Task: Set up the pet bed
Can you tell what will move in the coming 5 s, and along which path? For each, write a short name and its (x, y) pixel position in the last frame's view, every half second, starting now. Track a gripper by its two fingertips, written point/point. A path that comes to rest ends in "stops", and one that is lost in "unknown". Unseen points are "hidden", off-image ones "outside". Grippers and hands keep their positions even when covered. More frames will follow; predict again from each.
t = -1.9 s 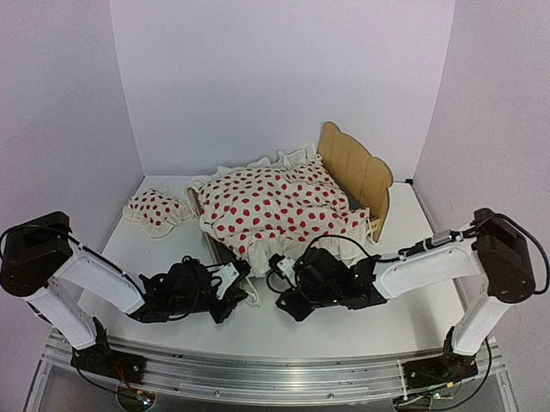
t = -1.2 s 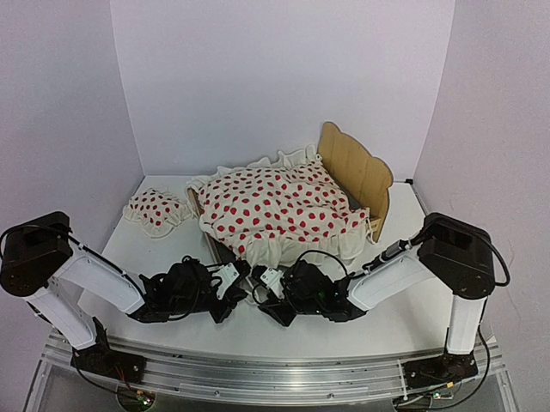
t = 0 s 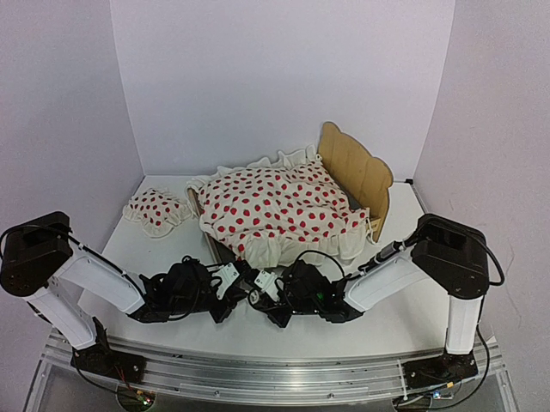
robot's left gripper: (245, 294)/(245, 294) (243, 293)/(246, 297) (236, 280)/(243, 290) (232, 292)/(245, 306) (234, 286)/(244, 297) (235, 284)/(235, 284) (219, 270)/(219, 270) (165, 246)/(165, 246) (143, 233)/(143, 233) (151, 225)/(151, 225) (201, 296)/(195, 322)
robot's right gripper: (255, 306)/(258, 301) (256, 302)/(256, 302) (261, 301)/(261, 300) (261, 299)/(261, 298) (259, 302)/(260, 302) (263, 297)/(263, 297) (272, 275)/(272, 275) (279, 290)/(279, 290) (272, 281)/(273, 281) (271, 285)/(271, 285) (279, 311)/(291, 301)

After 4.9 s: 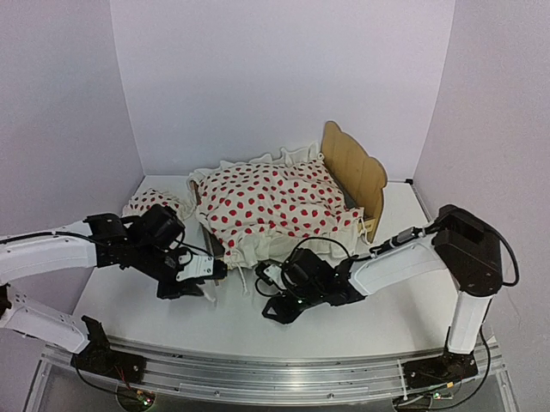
wooden pet bed frame: (291, 205) (291, 205) (291, 205) (291, 205) (290, 205) (290, 205) (287, 206) (273, 208) (225, 212) (255, 210) (310, 217)
large strawberry-print cushion with ruffles and ties: (275, 206) (275, 206) (275, 206) (275, 206) (272, 208) (273, 210) (271, 212) (258, 214) (216, 218) (241, 217) (302, 223)
robot's left gripper: (202, 283)/(201, 294) (228, 255)/(228, 283) (238, 224)/(246, 250) (243, 243)/(243, 244) (235, 256)/(235, 256) (238, 244)/(238, 271) (196, 177)/(211, 192) (187, 192)/(197, 206) (212, 212)/(211, 235) (194, 186)/(200, 206) (187, 175)/(195, 195)
robot's right gripper: (265, 313)/(274, 306) (334, 244)/(354, 240) (338, 241)/(356, 239) (350, 235)/(350, 235) (353, 228)/(354, 228) (351, 224)/(370, 221) (364, 178)/(386, 176) (364, 177)/(383, 174) (281, 231)/(298, 217) (317, 209)/(339, 203) (386, 201)/(410, 196)

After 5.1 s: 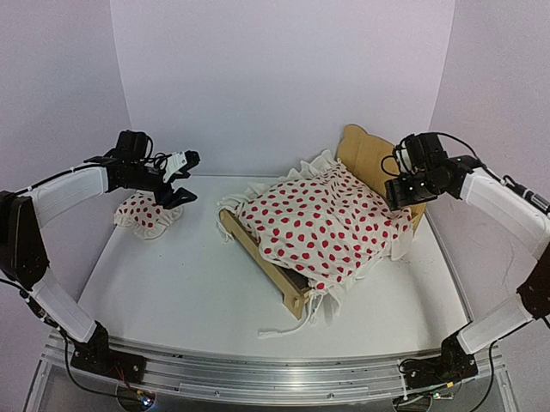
wooden pet bed frame: (322, 221) (322, 221) (322, 223) (293, 223) (257, 222) (257, 222) (257, 222) (272, 215) (281, 211) (282, 210) (282, 215)
large strawberry-print cushion with ruffles and ties: (320, 226) (320, 226) (318, 227) (293, 229) (262, 231) (260, 231) (256, 231) (268, 224) (280, 219) (281, 219) (285, 222)
robot's left gripper: (189, 177)/(196, 198) (239, 210)/(233, 232) (238, 223)/(234, 231) (210, 258)/(207, 266) (220, 270)/(215, 287) (194, 198)/(197, 215) (172, 204)/(178, 214) (174, 220)/(181, 228) (181, 155)/(196, 161) (213, 148)/(224, 157) (218, 159)/(218, 160)
robot's right gripper: (388, 197)/(414, 191) (379, 207)/(402, 209) (369, 232)/(391, 236) (334, 238)/(352, 243) (315, 219)/(334, 223) (338, 218)/(358, 222) (322, 271)/(344, 273) (336, 250)/(357, 253) (358, 210)/(380, 210) (374, 226)/(397, 228) (381, 222)/(403, 226)

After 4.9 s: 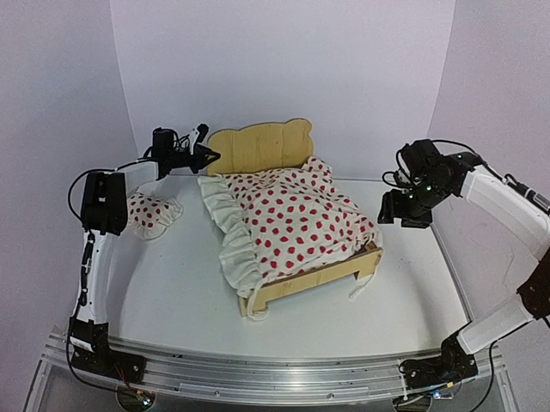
wooden pet bed frame: (286, 214) (271, 218) (257, 222) (245, 225) (242, 221) (239, 217) stops
large strawberry-print cushion with ruffles and ties: (288, 221) (278, 225) (268, 228) (260, 229) (257, 225) (253, 221) stops
robot's left gripper: (218, 154)/(219, 155) (190, 172)/(191, 172) (152, 216)/(154, 217) (155, 225)/(160, 226) (136, 225)/(154, 224) (126, 143)/(143, 151) (211, 173)/(224, 185) (213, 192)/(214, 193) (197, 177)/(197, 177) (192, 177)/(202, 187) (239, 178)/(245, 204)
robot's right gripper: (379, 220)/(402, 224) (378, 226)/(400, 231) (346, 228)/(365, 236) (333, 232)/(352, 239) (321, 221)/(338, 226) (333, 212)/(351, 215) (314, 220)/(331, 218) (311, 239)/(321, 238) (312, 237)/(312, 237) (314, 238)/(326, 239) (358, 274)/(368, 273)

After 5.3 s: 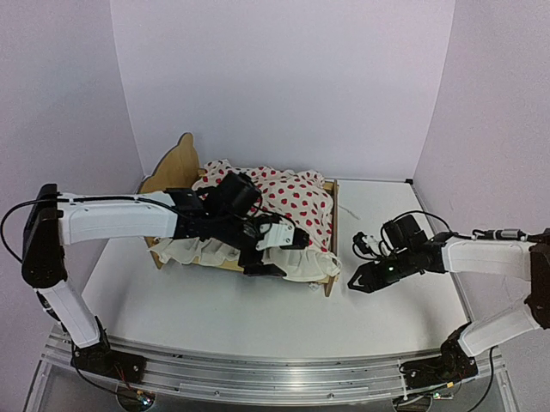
robot's left gripper: (289, 241)/(284, 274) (294, 262)/(291, 280) (294, 253)/(294, 253) (293, 239)/(293, 239) (281, 224)/(281, 224) (268, 233)/(268, 233) stops
robot's right gripper: (349, 285)/(359, 282) (335, 272)/(341, 268) (348, 260)/(349, 260) (362, 233)/(362, 233) (330, 263)/(330, 263) (323, 270)/(334, 268) (350, 285)/(360, 279) (335, 279)/(341, 272) (336, 261)/(338, 259) (344, 257)/(345, 257) (353, 224)/(354, 224)

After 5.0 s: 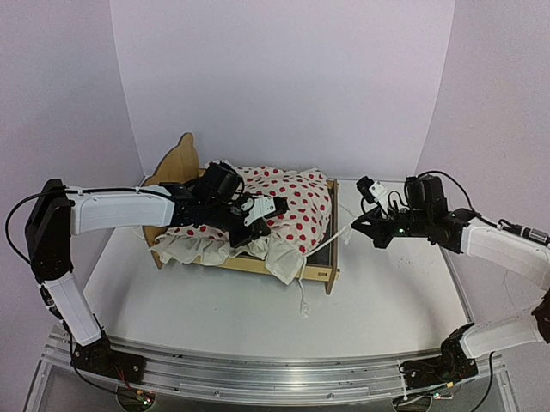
robot's left gripper: (268, 233)/(268, 233) (256, 225)/(256, 225) (254, 225)/(254, 225) (254, 227)/(254, 227) stops
robot's right gripper: (352, 224)/(352, 224) (318, 248)/(318, 247) (314, 234)/(314, 233) (304, 253)/(305, 253) (305, 265)/(306, 264) (310, 265)/(316, 256) (308, 257)/(309, 256) (306, 268)/(307, 267) (315, 266)/(320, 259) (323, 263)/(326, 253) (305, 250)/(315, 247)

